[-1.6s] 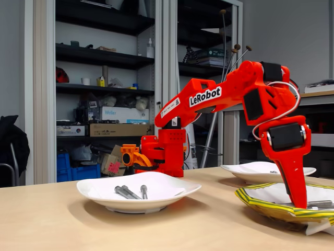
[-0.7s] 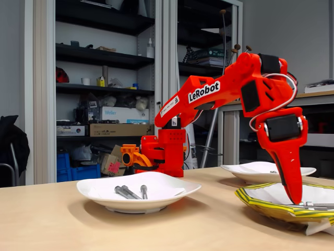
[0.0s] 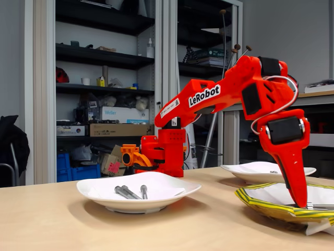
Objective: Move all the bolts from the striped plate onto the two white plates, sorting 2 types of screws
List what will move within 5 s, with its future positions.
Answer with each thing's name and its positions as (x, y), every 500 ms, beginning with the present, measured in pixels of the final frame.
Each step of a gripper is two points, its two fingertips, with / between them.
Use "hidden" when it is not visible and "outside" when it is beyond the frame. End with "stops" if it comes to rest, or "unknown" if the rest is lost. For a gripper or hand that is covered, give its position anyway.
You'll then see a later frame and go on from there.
long silver bolt: (312, 207) (314, 207) (318, 203) (312, 199) (282, 197) (231, 166) (171, 190) stops
short silver bolt: (292, 206) (293, 206) (292, 204) (288, 203) (283, 203) (286, 204) (286, 204) (286, 204) (286, 204) (286, 203) (281, 182)
gripper: (301, 207)/(301, 207) (309, 215)/(309, 216) (307, 211)/(308, 212) (314, 211)/(314, 211) (298, 203)/(298, 203) (228, 147)/(228, 147) (162, 159)/(162, 159) (207, 155)/(204, 154) (273, 183)/(273, 183) (285, 209)/(285, 211) (289, 199)/(289, 199)

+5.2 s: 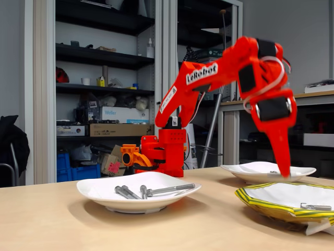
short silver bolt: (280, 175) (270, 153) (273, 170) (273, 173) stops
short silver bolt: (316, 207) (316, 207) (316, 207) (316, 207) (316, 207) (315, 207) (298, 176) (278, 149) (268, 174) (262, 174) (260, 174)
gripper: (286, 177)/(286, 177) (274, 153)/(274, 153) (302, 149)/(301, 147) (332, 188)/outside (320, 203)/(323, 203) (317, 217)/(317, 218) (303, 190)/(303, 190) (284, 150)/(284, 150) (285, 153)/(281, 154) (326, 160)/(326, 155) (306, 212)/(309, 211)

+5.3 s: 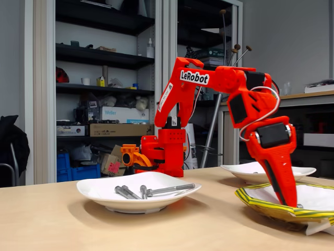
short silver bolt: (297, 208) (296, 209) (296, 209) (294, 209) (291, 196) (291, 154) (278, 161) (284, 174) stops
gripper: (286, 211)/(288, 212) (289, 201)/(290, 201) (296, 204)/(298, 204) (282, 217)/(283, 218) (283, 203)/(283, 203) (289, 151)/(289, 151) (278, 158)/(276, 160) (283, 141)/(280, 141) (252, 141)/(252, 141) (221, 170)/(221, 170) (203, 185)/(203, 185)

